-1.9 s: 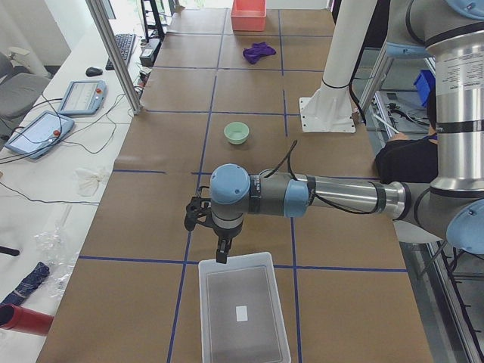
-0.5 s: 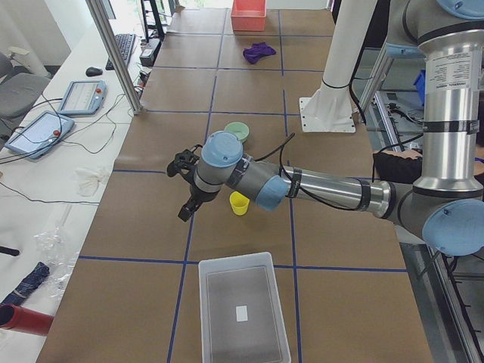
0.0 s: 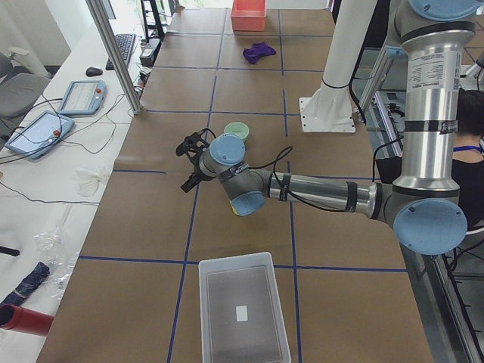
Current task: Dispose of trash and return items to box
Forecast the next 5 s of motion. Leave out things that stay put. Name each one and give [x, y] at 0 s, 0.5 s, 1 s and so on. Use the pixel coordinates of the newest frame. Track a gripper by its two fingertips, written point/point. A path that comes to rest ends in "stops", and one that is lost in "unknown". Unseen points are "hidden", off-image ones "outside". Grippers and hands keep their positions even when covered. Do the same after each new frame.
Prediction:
yellow cup: [240, 203] [240, 203] [240, 203] [240, 203] [242, 200] [243, 219] [242, 251] [242, 277] [246, 275] stops
robot's left gripper: [184, 188]/[202, 171] [209, 198]/[222, 181] [224, 209]/[231, 195] [232, 212]/[238, 201] [238, 202]/[239, 202] [233, 210]/[234, 210] [227, 248]/[227, 248] [231, 276]/[232, 276] [235, 276]/[236, 276] [242, 274]/[243, 273] [236, 277]/[252, 265]

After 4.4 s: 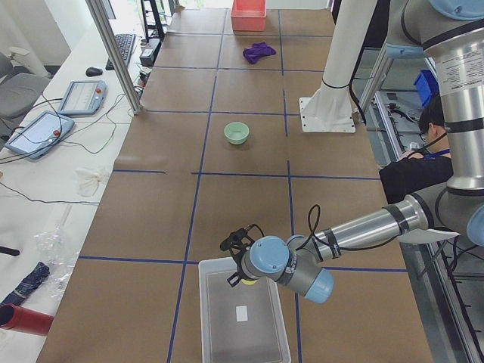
purple cloth: [259, 52] [259, 52] [259, 52] [259, 52] [259, 52] [259, 52] [259, 53] [259, 52] [252, 32] [248, 17] [248, 16]
robot's left gripper: [240, 274]/[241, 273] [240, 276]/[249, 269] [222, 259]/[243, 244] [196, 228]/[218, 213] [191, 221]/[213, 207] [187, 217]/[209, 203] [185, 216]/[208, 202] [185, 216]/[207, 202] [185, 215]/[207, 201] [185, 213]/[207, 199] [182, 210]/[204, 196]
robot's right gripper: outside outside [242, 0]/outside [242, 16]/[238, 12] [251, 34]/[246, 28] [256, 52]/[251, 44] [260, 57]/[256, 51] [257, 53]/[257, 52] [251, 28]/[250, 28] outside outside

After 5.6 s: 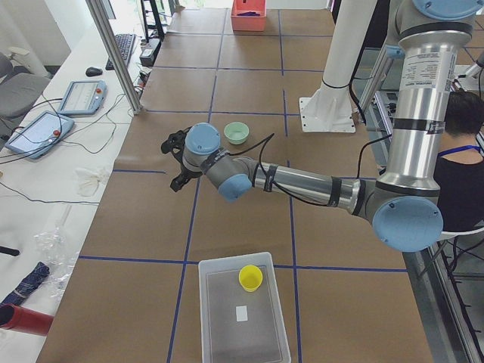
light green bowl: [237, 133] hidden hidden [237, 133] [234, 130] [232, 127] [218, 161] [201, 203] [217, 253] [235, 304] [232, 323]
robot's left gripper: [179, 189]/[198, 173] [201, 155]/[212, 138] [224, 144]/[228, 128] [235, 149]/[236, 137] [236, 144]/[236, 140] [232, 135]/[232, 135] [205, 154]/[206, 153] [184, 209]/[185, 209] [196, 279]/[196, 279] [222, 313]/[223, 313] [235, 326]/[237, 324]
robot's right gripper: [246, 5]/[243, 1] [239, 10]/[235, 4] stops

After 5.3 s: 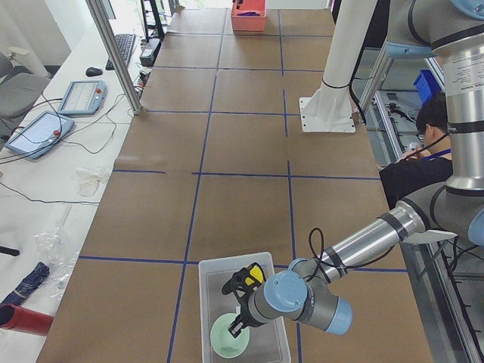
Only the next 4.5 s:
robot's left gripper: [234, 324]/[241, 318] [206, 289]/[224, 267] [195, 239]/[211, 217] [222, 265]/[231, 239] [233, 270]/[240, 243] [230, 268]/[237, 241] stops
robot's right gripper: [239, 11]/[235, 5] [238, 11]/[236, 5] [238, 11]/[236, 6] [243, 15]/[242, 10] [247, 7]/[247, 1] [253, 4]/outside stops

